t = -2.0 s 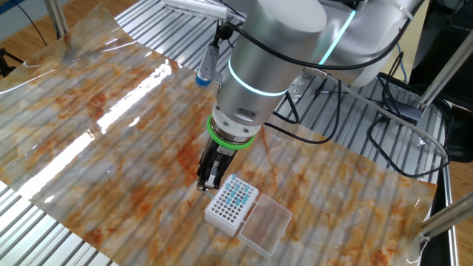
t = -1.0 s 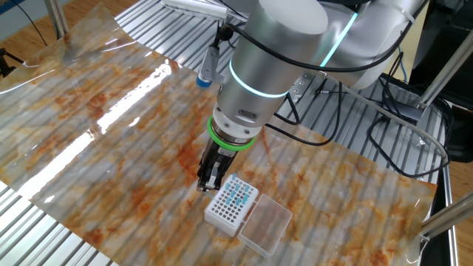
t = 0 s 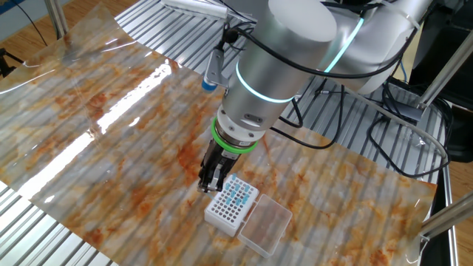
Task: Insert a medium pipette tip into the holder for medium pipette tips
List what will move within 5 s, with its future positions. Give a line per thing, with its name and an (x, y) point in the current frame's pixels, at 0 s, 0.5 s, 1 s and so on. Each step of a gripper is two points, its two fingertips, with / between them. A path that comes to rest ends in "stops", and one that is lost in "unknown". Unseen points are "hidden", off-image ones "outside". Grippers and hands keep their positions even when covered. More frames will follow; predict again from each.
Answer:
gripper: (201, 189)/(202, 187) (202, 191)/(202, 189) (202, 191)/(202, 189) (203, 191)/(204, 189) (204, 191)/(204, 189) (205, 191)/(205, 189) (207, 192)/(207, 190) (209, 192)/(209, 190) (211, 192)/(212, 190) stops

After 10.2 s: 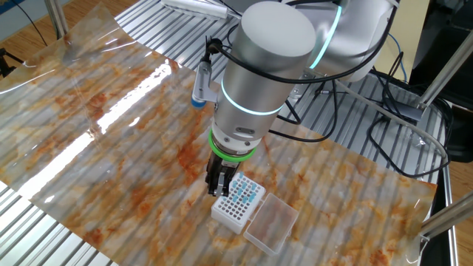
gripper: (211, 193)/(212, 189) (220, 186)/(220, 184) (219, 190)/(220, 188) (221, 187)/(222, 185) (222, 188)/(222, 186) (223, 187)/(223, 185) (224, 188)/(224, 185) (222, 195)/(224, 184) (224, 190)/(225, 181) (222, 193)/(221, 186) (216, 192)/(216, 192)

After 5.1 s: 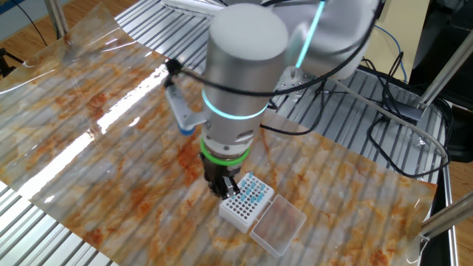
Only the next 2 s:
gripper: (214, 193)/(214, 193) (207, 192)/(207, 192) (199, 188)/(199, 188) (191, 187)/(191, 187) (188, 186)/(188, 186)

